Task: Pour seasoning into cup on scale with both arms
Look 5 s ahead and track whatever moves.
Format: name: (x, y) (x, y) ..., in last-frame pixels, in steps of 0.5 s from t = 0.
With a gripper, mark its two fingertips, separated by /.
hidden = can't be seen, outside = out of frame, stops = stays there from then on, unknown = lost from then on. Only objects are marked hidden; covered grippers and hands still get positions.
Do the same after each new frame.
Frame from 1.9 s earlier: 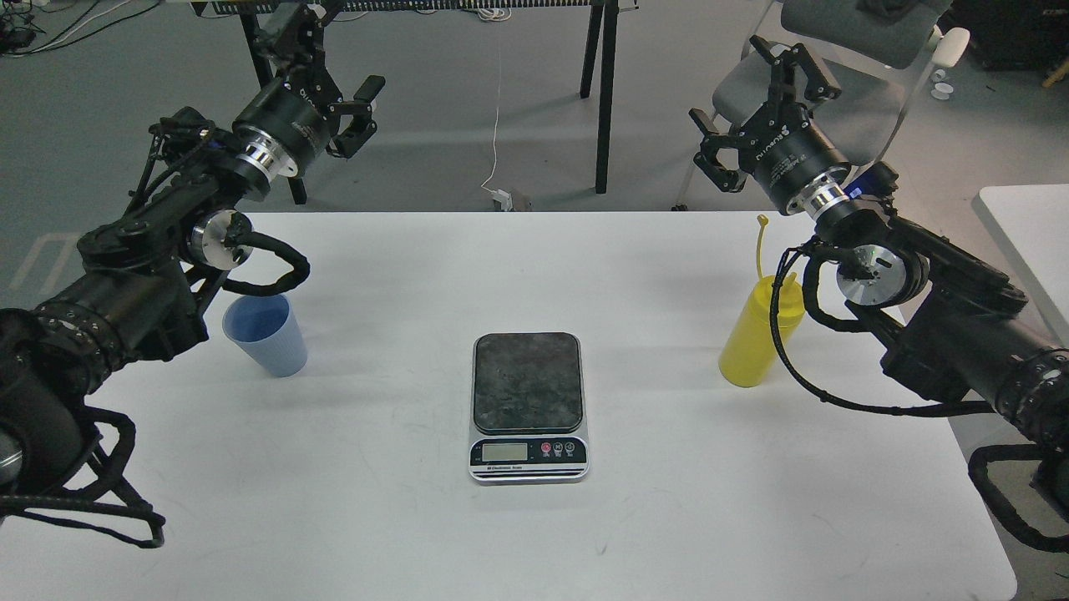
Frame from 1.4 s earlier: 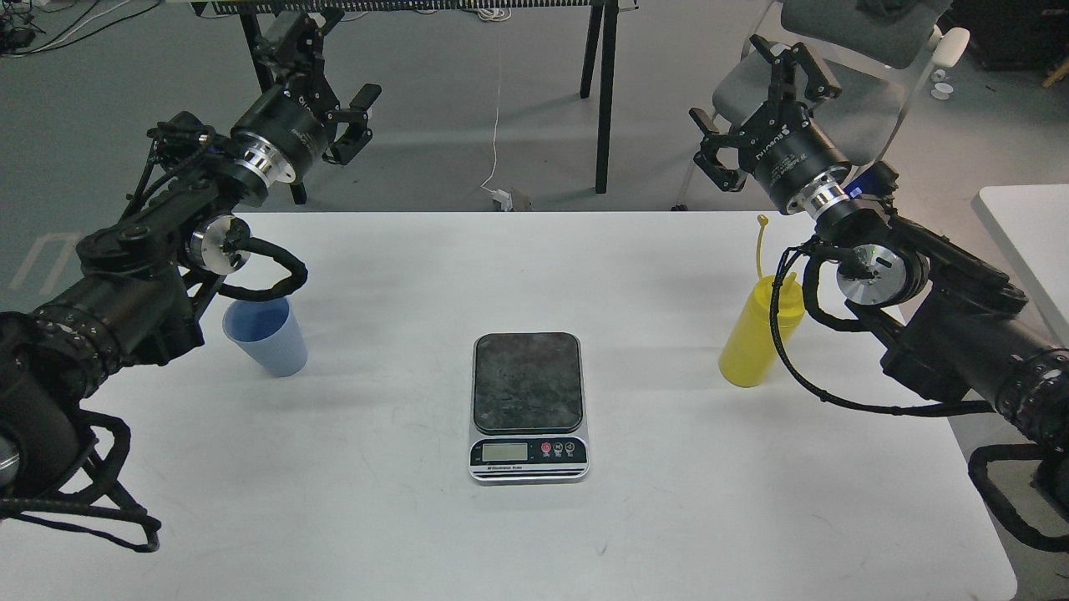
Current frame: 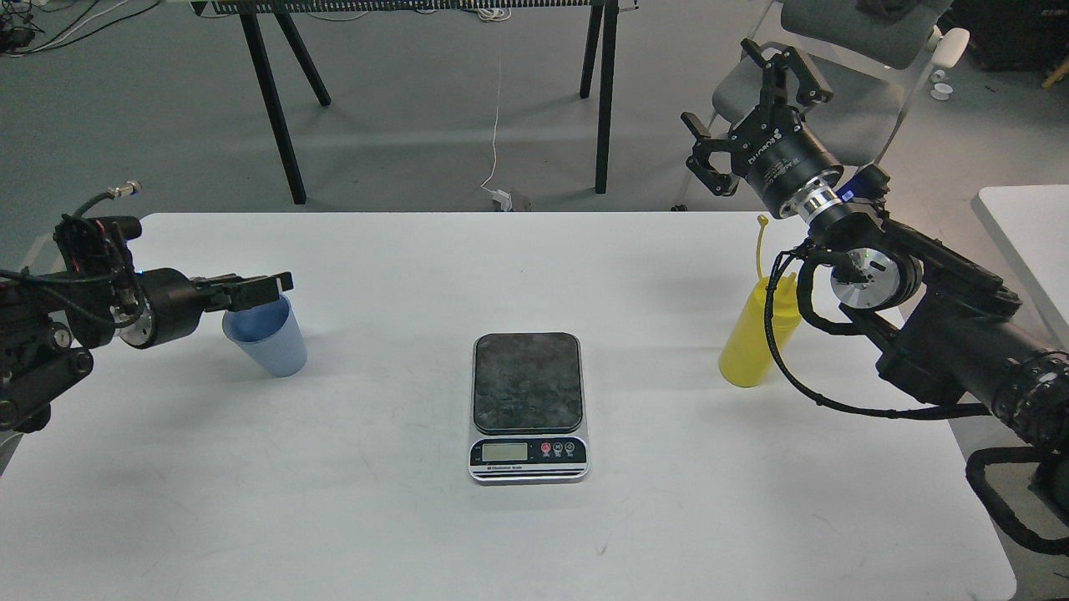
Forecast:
blue plastic cup: (266, 332) (269, 332) (264, 334) (257, 302) (369, 301) (465, 324) (521, 335) (526, 341) (534, 342) stops
robot's left gripper: (285, 275)/(234, 275) (273, 315)/(226, 308) (246, 323)/(245, 323) (232, 298)/(231, 298) (357, 283)/(355, 281) (465, 309)/(463, 306) (516, 318)/(513, 314) (528, 330)/(517, 315) (549, 294)/(511, 268) outside (246, 37)/(289, 94)
robot's right gripper: (749, 43)/(692, 109) (744, 48)/(687, 113) (747, 47)/(690, 113) (740, 50)/(686, 116) (746, 49)/(691, 115) (760, 58)/(705, 123) (761, 60)/(706, 125) (762, 62)/(707, 127) (762, 62)/(707, 126) (861, 50)/(783, 103) outside/(971, 140)

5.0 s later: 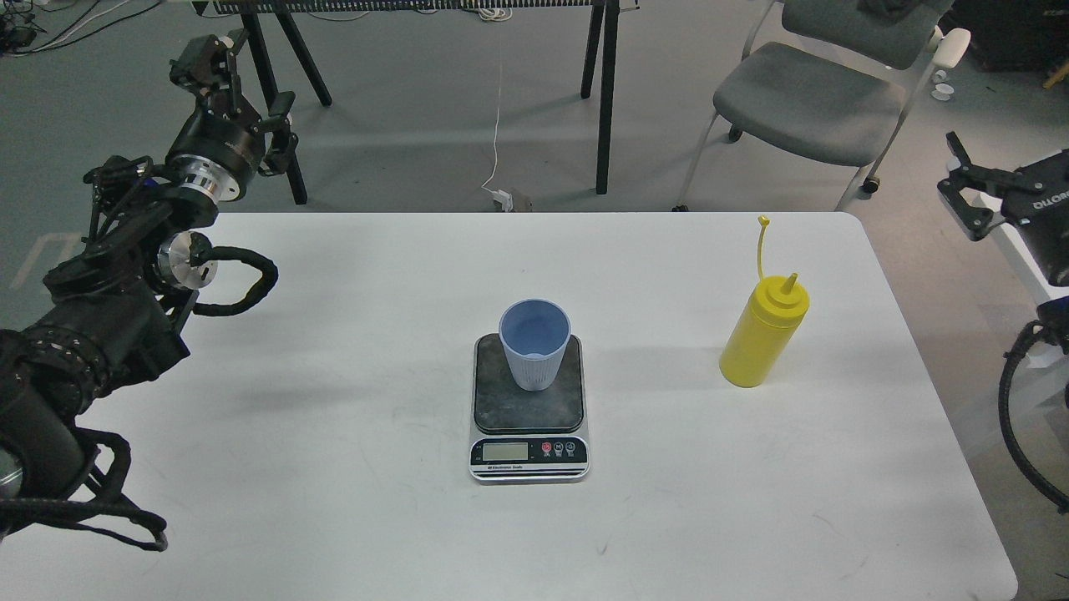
yellow squeeze bottle: (763, 331) (763, 331) (763, 331) (763, 331) (763, 331) (763, 331) (763, 331) (755, 328) (701, 279) (626, 201) (543, 161)
robot's left gripper: (245, 37)/(289, 94) (228, 51)/(272, 107) (212, 57)/(256, 113) (203, 50)/(248, 107) (168, 43)/(216, 102) (173, 41)/(220, 100) (174, 40)/(221, 99) (173, 38)/(220, 98) (176, 39)/(222, 98) (187, 29)/(235, 89) (223, 28)/(268, 87)
robot's right gripper: outside/(973, 144) (992, 293)/(904, 322) (874, 322)/(798, 353) (867, 319)/(792, 349) (822, 334)/(749, 356) (823, 334)/(750, 352) (817, 332)/(745, 347) (778, 294)/(746, 303) (749, 287)/(724, 296) (588, 163)/(593, 187) (513, 185)/(535, 183)

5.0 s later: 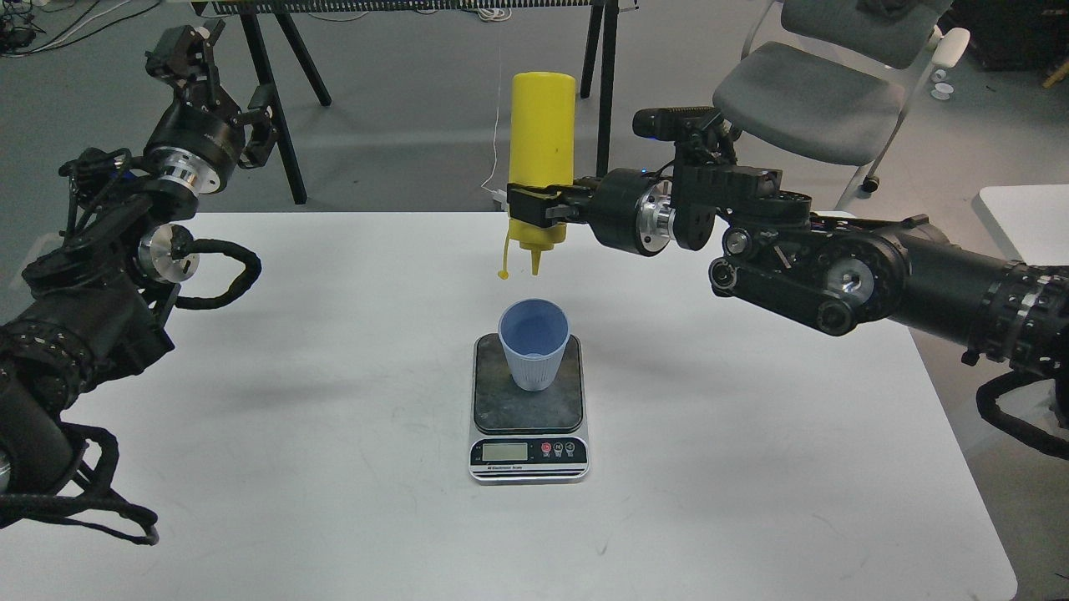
yellow squeeze bottle: (541, 162) (517, 177) (507, 188) (594, 141) (779, 113) (832, 249) (833, 314) (815, 348) (808, 358) (815, 362) (821, 362)
robot's left gripper: (223, 28)/(268, 87) (222, 22)/(268, 82) (224, 23)/(270, 82) (226, 21)/(273, 80) (236, 20)/(282, 79) (240, 19)/(285, 79) (247, 34)/(290, 92) stops
robot's right gripper: (512, 186)/(534, 184) (485, 203)/(508, 195) (483, 220)/(506, 210) (546, 64)/(563, 82) (802, 49)/(766, 70) (859, 211)/(824, 217) (851, 276)/(817, 281) (826, 326)/(795, 333) (838, 325)/(774, 342) (846, 334)/(775, 354) (888, 373)/(817, 399)

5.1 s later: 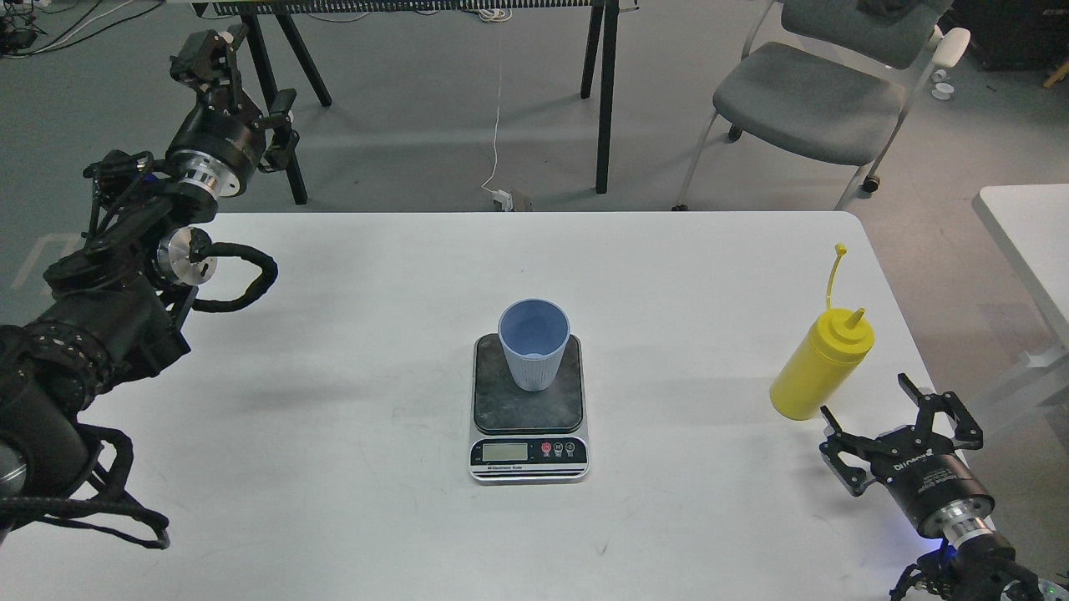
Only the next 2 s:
robot's left gripper: (246, 31)/(291, 91) (245, 31)/(291, 90) (257, 19)/(303, 79) (259, 19)/(305, 80) (268, 21)/(314, 81)
robot's right gripper: (903, 377)/(831, 406) outside/(1062, 287) (881, 23)/(812, 92) (726, 52)/(668, 118) (738, 50)/(680, 116)

